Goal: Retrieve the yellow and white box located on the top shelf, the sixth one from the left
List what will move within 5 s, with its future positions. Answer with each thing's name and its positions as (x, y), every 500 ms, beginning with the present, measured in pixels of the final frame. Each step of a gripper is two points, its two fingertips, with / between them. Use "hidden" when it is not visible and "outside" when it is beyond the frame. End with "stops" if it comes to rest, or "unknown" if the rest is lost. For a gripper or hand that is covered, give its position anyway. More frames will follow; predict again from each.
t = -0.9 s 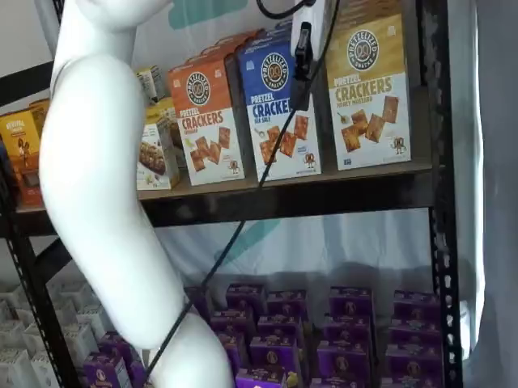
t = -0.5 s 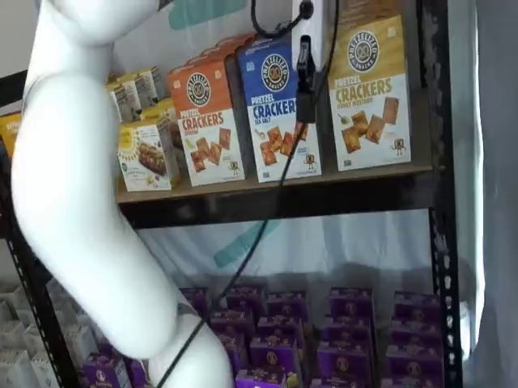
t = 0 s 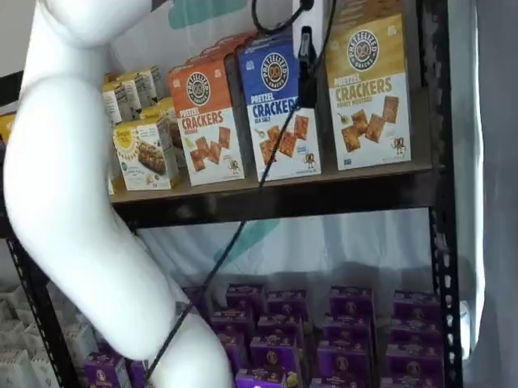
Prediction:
robot gripper: (308, 105)/(319, 88) (305, 78)/(317, 66) (308, 58)/(319, 49) (322, 49)/(331, 42) (331, 51)/(339, 43) (334, 56)/(342, 47) (338, 60)/(346, 51) (343, 64)/(350, 55) (347, 66)/(352, 58) stops

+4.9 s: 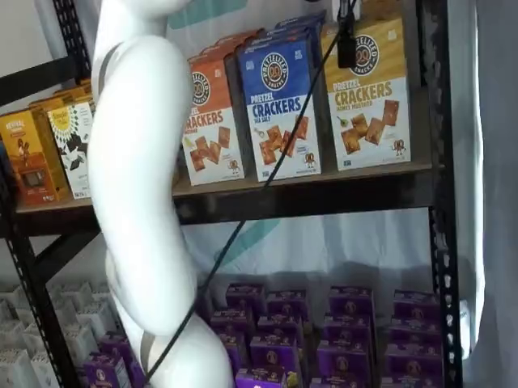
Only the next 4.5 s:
yellow and white pretzel crackers box: (367, 97) (367, 98) (367, 99) (367, 99) (366, 99) (365, 98) (363, 99) (355, 106) (333, 120) (312, 134)
robot gripper: (347, 65)/(352, 59) (348, 65)/(353, 60) (350, 65)/(354, 60) (350, 65)/(355, 59) (350, 65)/(354, 59) (348, 64)/(352, 58) (346, 65)/(350, 59) (336, 70)/(341, 65) (313, 86)/(319, 79) (291, 101)/(298, 93)

